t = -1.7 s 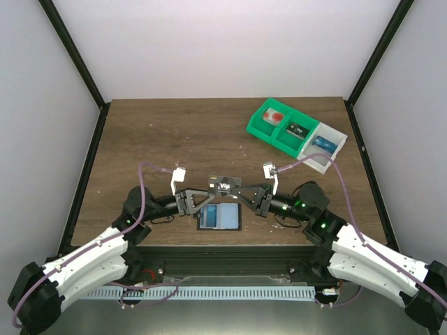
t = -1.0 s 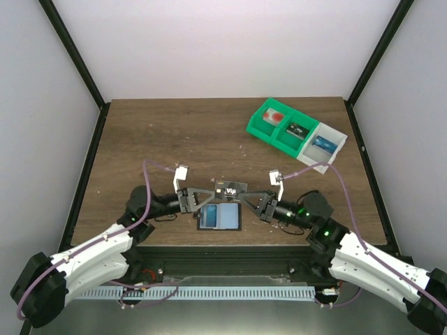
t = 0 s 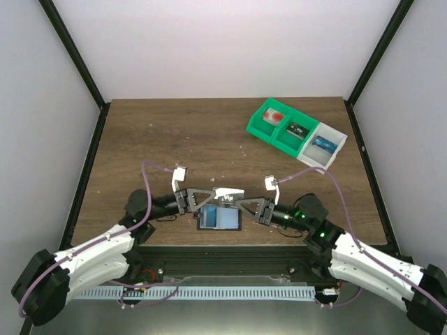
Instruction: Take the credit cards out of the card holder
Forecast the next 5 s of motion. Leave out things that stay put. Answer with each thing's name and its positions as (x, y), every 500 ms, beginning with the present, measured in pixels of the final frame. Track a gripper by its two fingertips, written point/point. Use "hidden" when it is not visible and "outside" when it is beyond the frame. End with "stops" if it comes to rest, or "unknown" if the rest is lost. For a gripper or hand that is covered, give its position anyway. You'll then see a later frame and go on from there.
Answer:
black VIP card: (228, 198) (227, 196) (242, 178) (283, 139) (296, 127) (298, 127) stops
robot's left gripper: (215, 192)/(215, 192) (214, 192)/(213, 193) (210, 185)/(218, 188) (199, 182)/(215, 193) (192, 183)/(208, 197) (189, 182)/(206, 195) stops
robot's right gripper: (237, 199)/(238, 199) (239, 198)/(239, 198) (245, 171)/(245, 171) (292, 128)/(292, 128) (306, 127)/(306, 127) (303, 120)/(303, 120) (302, 123)/(302, 123) (302, 123)/(302, 123) (303, 123)/(303, 123) (306, 117)/(308, 120) (307, 112)/(311, 118)

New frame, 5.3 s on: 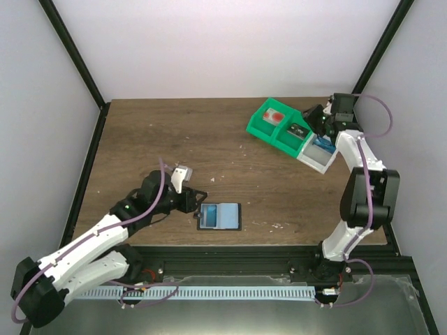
robot's left gripper: (196, 191)/(206, 194) (200, 209)/(204, 209) (197, 211)/(205, 211) (205, 219)/(210, 219) (207, 213)/(207, 213) (205, 215)/(205, 215) stops
robot's right gripper: (303, 109)/(307, 115) (265, 164)/(269, 167) (238, 192)/(243, 194) (223, 207)/(229, 208) (217, 211)/(222, 212) (216, 214)/(220, 214) (215, 216)/(220, 216) stops

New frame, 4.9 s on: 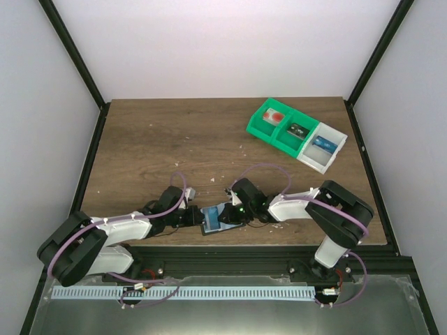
blue credit card: (212, 218) (214, 218) (220, 217) (226, 213) (227, 202) (221, 196) (217, 207) (218, 220) (219, 223) (222, 219) (223, 221)
robot's left gripper: (204, 216)/(204, 216) (204, 216)/(204, 216) (204, 216)/(204, 216) (206, 213)/(206, 213) (213, 187)/(219, 191) (211, 189)/(215, 204) (201, 209)/(203, 224) (204, 212)/(204, 228) (209, 216)/(209, 223) (211, 218)/(211, 218) (213, 219)/(213, 219)
robot's right gripper: (217, 216)/(217, 216) (218, 216)/(218, 216) (225, 214)/(225, 214) (231, 212)/(231, 212) (235, 201)/(235, 201) (229, 191)/(229, 191) (227, 208)/(227, 208) (229, 217)/(229, 217) (227, 219)/(227, 219) (227, 213)/(228, 214) (243, 207)/(244, 199)

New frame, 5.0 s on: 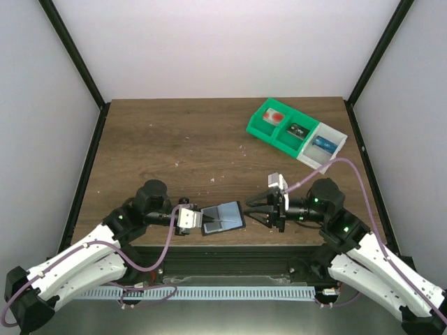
blue credit card: (223, 221) (223, 221) (222, 220) (229, 204) (261, 167) (293, 134) (314, 137) (323, 138) stops
robot's left gripper: (213, 219)/(213, 219) (213, 220)/(213, 220) (213, 220)/(213, 220) (209, 194)/(212, 227) (194, 175)/(211, 195) (188, 174)/(208, 189) (185, 177)/(205, 192) stops
robot's right gripper: (243, 207)/(244, 199) (234, 226)/(234, 216) (232, 221)/(232, 217) (229, 200)/(229, 200) (254, 155)/(254, 155) (303, 133)/(303, 133) (323, 136)/(323, 136) (333, 132)/(333, 132) (327, 137)/(327, 137) (331, 131)/(331, 131) (332, 132)/(332, 132)

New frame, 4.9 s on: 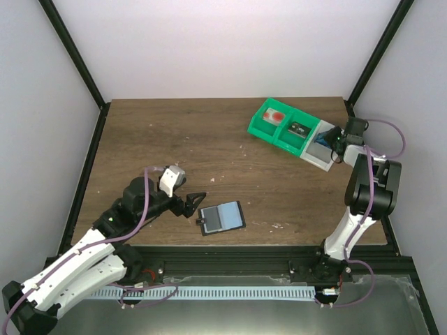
robot's left gripper: (186, 178)/(205, 194) (186, 179)/(205, 194) (185, 179)/(205, 194) (185, 179)/(205, 193) (188, 185)/(205, 191) (193, 199)/(210, 199) (202, 208)/(217, 203) (210, 215)/(223, 209) (196, 213)/(210, 207) (199, 217)/(209, 211) (204, 227)/(214, 219)
robot's right gripper: (332, 132)/(332, 132) (330, 131)/(331, 133) (333, 126)/(337, 132) (331, 124)/(335, 129) (300, 122)/(304, 127) (253, 170)/(259, 172) (230, 196)/(235, 197) (230, 201)/(235, 202) (217, 207)/(222, 207) (214, 214)/(219, 214) (217, 213)/(221, 212)

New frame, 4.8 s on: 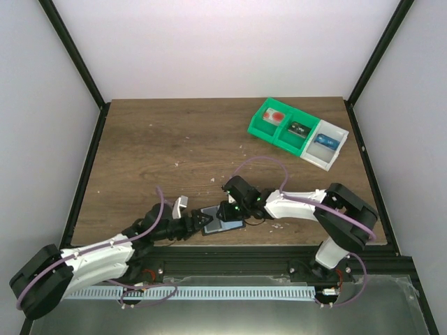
robot's left gripper: (203, 225)/(213, 218) (204, 222)/(215, 214) (199, 214)/(210, 206) (205, 223)/(215, 215) (204, 225)/(216, 217) (205, 223)/(217, 216) (207, 220)/(218, 213) (208, 221)/(219, 214) (212, 219)/(222, 213) (220, 215)/(229, 211) (222, 216)/(231, 212)
robot's right gripper: (215, 212)/(220, 212) (216, 214)/(219, 213) (217, 216)/(217, 216) (217, 215)/(217, 215) (218, 216)/(218, 216) (217, 216)/(217, 216) (218, 216)/(218, 216) (218, 217)/(218, 217) (223, 212)/(227, 212) (238, 210)/(243, 210) (238, 209)/(243, 210)

